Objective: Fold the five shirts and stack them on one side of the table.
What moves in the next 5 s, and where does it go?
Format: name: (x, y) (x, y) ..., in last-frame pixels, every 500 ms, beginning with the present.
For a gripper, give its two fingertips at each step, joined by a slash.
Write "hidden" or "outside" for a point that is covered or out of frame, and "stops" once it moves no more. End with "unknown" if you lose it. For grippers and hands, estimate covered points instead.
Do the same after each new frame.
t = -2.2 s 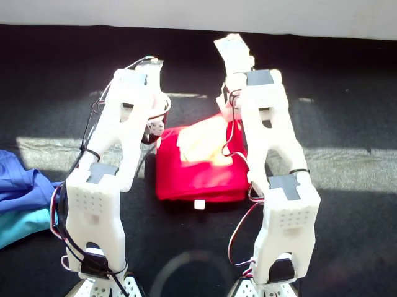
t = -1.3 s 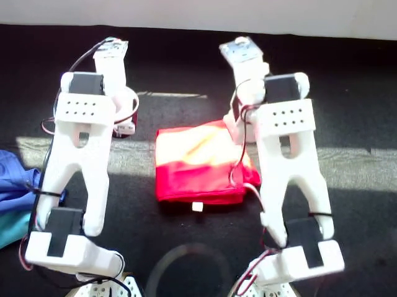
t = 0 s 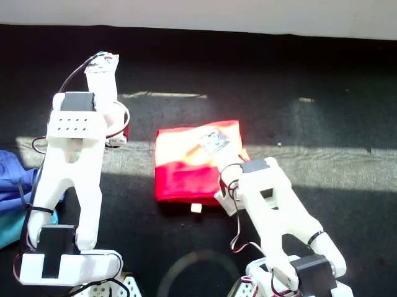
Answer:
red folded shirt: (202, 163) (201, 162) (205, 159) (206, 158) (207, 160) (207, 160) (207, 161) (208, 163) (244, 156) (290, 137) (336, 118)
left gripper: (107, 147)/(117, 146) (107, 147)/(117, 146) (107, 147)/(117, 146) (105, 147)/(115, 146) (99, 147)/(108, 147) (96, 148)/(105, 147) (91, 148)/(101, 148) (90, 148)/(99, 148) (74, 152)/(83, 149) (68, 161)/(77, 158) (63, 171)/(70, 166)
right gripper: (225, 202)/(242, 191) (231, 197)/(238, 193) (246, 182)/(252, 179) (250, 178)/(259, 174) (253, 166)/(271, 163) (244, 150)/(267, 149) (226, 158)/(245, 156) (226, 163)/(234, 162) (266, 159)/(273, 159) (307, 147)/(314, 148) (348, 135)/(354, 137)

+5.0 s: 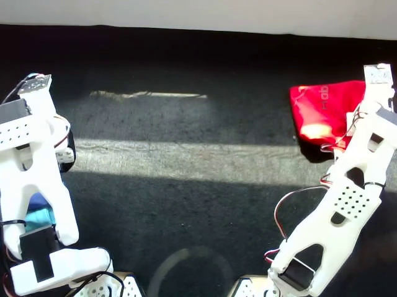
white printed T-shirt: hidden hidden hidden hidden hidden hidden hidden (113, 130) (130, 147) (134, 158) (134, 158)
left gripper: (63, 171)/(70, 166) (33, 168)/(48, 164) (3, 165)/(27, 161) outside outside outside outside (140, 128)/(145, 127) (153, 143)/(170, 142) (74, 137)/(107, 130) (6, 153)/(32, 139)
right gripper: (348, 135)/(354, 137) (348, 124)/(359, 128) (347, 114)/(365, 119) (320, 134)/(339, 136) (292, 155)/(314, 152) (274, 172)/(297, 167) (291, 174)/(314, 173) (307, 177)/(330, 179) (293, 184)/(315, 183) (238, 209)/(257, 198) (180, 241)/(193, 224)

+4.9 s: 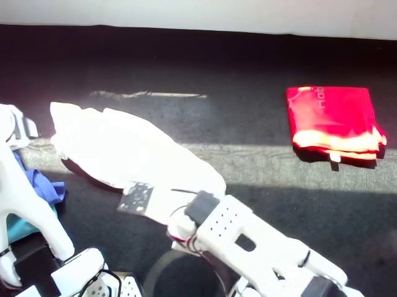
white printed T-shirt: (134, 158) (134, 158) (132, 155) (136, 153) (136, 158) (136, 158) (136, 158) (152, 157) (171, 156) (193, 154) (203, 153)
left gripper: (6, 153)/(32, 139) outside outside outside (0, 164)/(15, 152) (0, 162)/(17, 150) (0, 162)/(17, 150) (27, 158)/(41, 149) (61, 152)/(71, 147) (106, 174)/(120, 174) (139, 191)/(153, 194)
right gripper: (182, 243)/(196, 224) (175, 231)/(180, 223) (187, 198)/(192, 193) (217, 186)/(225, 180) (206, 211)/(223, 196) (182, 228)/(196, 213) (191, 226)/(199, 219) (228, 202)/(235, 196) (273, 171)/(278, 167) (288, 157)/(294, 153) (292, 154)/(297, 149)

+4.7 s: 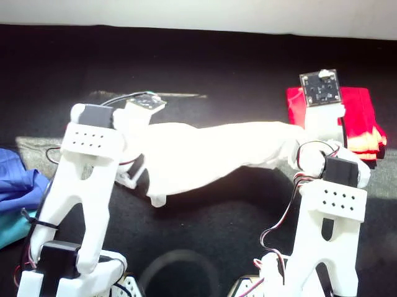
white printed T-shirt: (202, 153) (203, 153) (207, 151) (193, 142) (207, 126) (212, 150) (211, 158) stops
left gripper: (125, 185)/(141, 188) (149, 196)/(161, 197) (148, 186)/(154, 186) (125, 140)/(131, 137) (119, 119)/(124, 113) (109, 180)/(125, 183) (148, 212)/(162, 214) (166, 212)/(178, 213) (170, 208)/(182, 209) (166, 203)/(183, 205) (162, 201)/(183, 205)
right gripper: (292, 153)/(297, 149) (292, 154)/(297, 150) (292, 154)/(297, 150) (299, 122)/(307, 119) (318, 95)/(327, 92) (285, 141)/(292, 137) (273, 161)/(279, 157) (277, 163)/(283, 158) stops

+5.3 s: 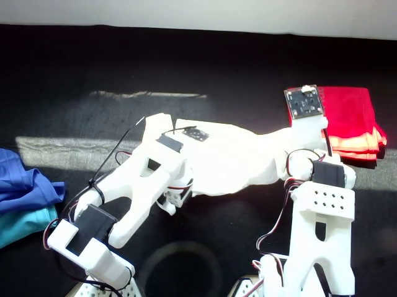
white printed T-shirt: (213, 158) (213, 158) (215, 155) (221, 139) (217, 156) (212, 173) (208, 181) (213, 204) (204, 201) (198, 171) (192, 141)
left gripper: (161, 203)/(181, 207) (167, 204)/(176, 204) (168, 187)/(173, 187) (124, 133)/(129, 128) (82, 139)/(90, 139) (40, 145)/(52, 150) (7, 157)/(22, 165) (15, 173)/(30, 181) (42, 159)/(53, 164) (60, 124)/(69, 125) (79, 88)/(84, 86)
right gripper: (280, 163)/(285, 158) (280, 163)/(285, 158) (280, 163)/(285, 158) (305, 99)/(313, 96) (332, 119)/(344, 116) (358, 138)/(374, 135) (370, 164)/(390, 161) (366, 211)/(392, 199) (344, 168)/(371, 148) (305, 121)/(322, 110) (265, 74)/(273, 71)

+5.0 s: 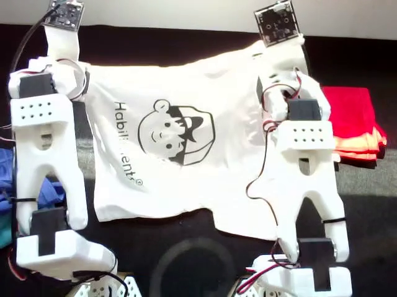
white printed T-shirt: (192, 141) (192, 157) (193, 158) (193, 165) (192, 173) (192, 177) (192, 178) (191, 178) (192, 178) (191, 173) (190, 167)
left gripper: (79, 88)/(84, 86) (96, 119)/(100, 118) (96, 134)/(101, 132) (95, 155)/(100, 153) (97, 188)/(102, 184) (101, 208)/(106, 206) (100, 206)/(107, 206) (92, 193)/(109, 197) (101, 175)/(116, 173) (101, 159)/(115, 156) (97, 144)/(111, 141)
right gripper: (265, 74)/(273, 71) (246, 104)/(252, 101) (247, 111)/(254, 109) (252, 134)/(259, 131) (259, 180)/(266, 177) (265, 212)/(272, 208) (265, 217)/(278, 209) (269, 204)/(301, 186) (260, 170)/(294, 155) (255, 148)/(285, 137) (250, 131)/(277, 123)

